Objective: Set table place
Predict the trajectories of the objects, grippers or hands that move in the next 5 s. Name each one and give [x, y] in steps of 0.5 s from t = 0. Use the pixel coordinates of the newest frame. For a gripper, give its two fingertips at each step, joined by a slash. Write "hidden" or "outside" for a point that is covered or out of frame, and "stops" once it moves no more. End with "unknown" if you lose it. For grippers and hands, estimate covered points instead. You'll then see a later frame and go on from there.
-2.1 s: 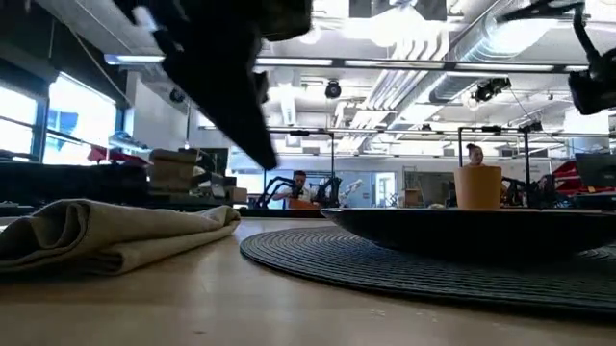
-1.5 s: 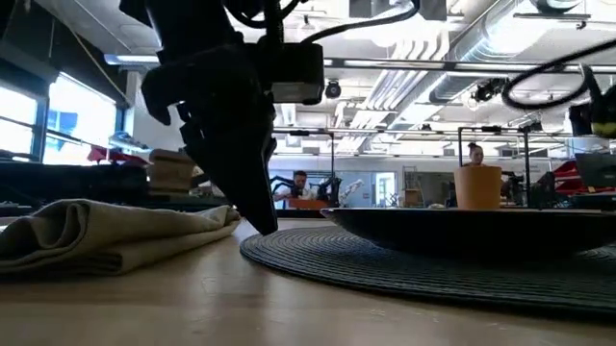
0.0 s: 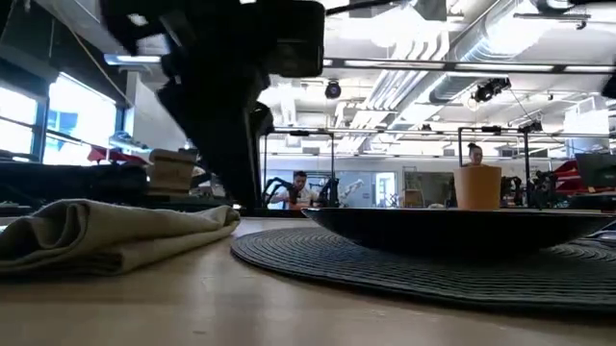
round dark woven placemat: [462, 264] [461, 264] [458, 263] [449, 259] [441, 259] [421, 255] [410, 255] [406, 256] [407, 256] [417, 259] [427, 265]
black plate: [458, 232] [457, 232] [454, 231] [447, 231] [439, 230] [416, 228] [401, 228] [396, 228] [396, 228] [406, 229] [416, 230]
silver cutlery: [610, 235] [609, 235] [606, 235] [599, 233] [593, 233] [576, 233] [567, 233] [564, 234] [565, 234] [575, 235] [588, 237]
left gripper: [252, 210]/[260, 206] [259, 222]/[270, 218] [265, 232]/[279, 227] [270, 242]/[282, 235] [269, 254]/[280, 248] [262, 254]/[275, 248] [246, 218]/[258, 215] [242, 231]/[253, 227] [247, 252]/[258, 245] [247, 253]/[259, 247] [239, 242]/[250, 236]
right gripper: outside outside [586, 216]/[614, 230] [571, 210]/[614, 225] [543, 212]/[591, 225] [522, 211]/[555, 227] [558, 167]/[592, 174] outside outside outside outside

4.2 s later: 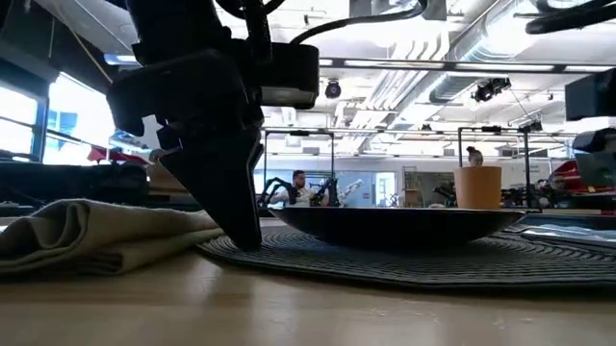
round dark woven placemat: [408, 256] [423, 262] [428, 267] stops
black plate: [397, 228] [413, 229] stops
orange cup: [478, 193] [478, 193] [478, 193] [478, 193] [478, 193] [478, 193] [478, 193] [456, 181] [450, 189] stops
silver cutlery: [565, 234] [582, 236] [590, 237] stops
left gripper: [248, 252]/[260, 245] [247, 254]/[258, 247] [232, 229]/[243, 224] [231, 112]/[239, 108] [197, 141]/[205, 137] [197, 144]/[205, 140] [197, 144]/[205, 140] [197, 144]/[205, 140] [202, 130]/[209, 126] [219, 62]/[225, 56] [185, 36]/[190, 30]
right gripper: outside outside outside [492, 94]/[500, 97] [471, 120]/[483, 119] [462, 170]/[473, 168] [464, 175]/[472, 174] [452, 157]/[456, 158] [445, 153]/[448, 155] [438, 95]/[442, 97] [457, 42]/[460, 47]

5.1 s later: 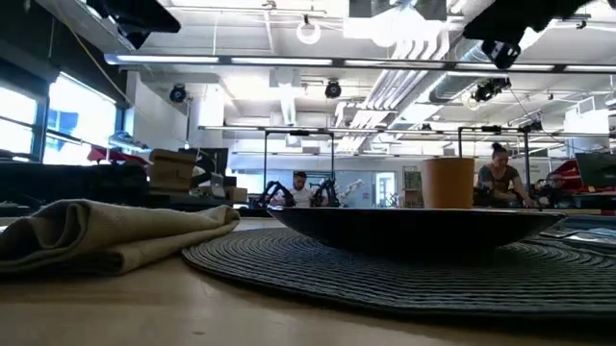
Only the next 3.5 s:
left gripper: [175, 33]/[181, 27] [158, 65]/[162, 58] [151, 53]/[156, 46] [138, 47]/[142, 40] [131, 54]/[135, 47] [137, 73]/[141, 66] [144, 77]/[147, 71] [144, 78]/[147, 71]
right gripper: [462, 32]/[465, 37] [479, 50]/[481, 56] [480, 57]/[483, 63] [483, 57]/[486, 63] [486, 57]/[488, 63] [487, 63]/[489, 69] [485, 76]/[486, 81] [482, 81]/[484, 86]

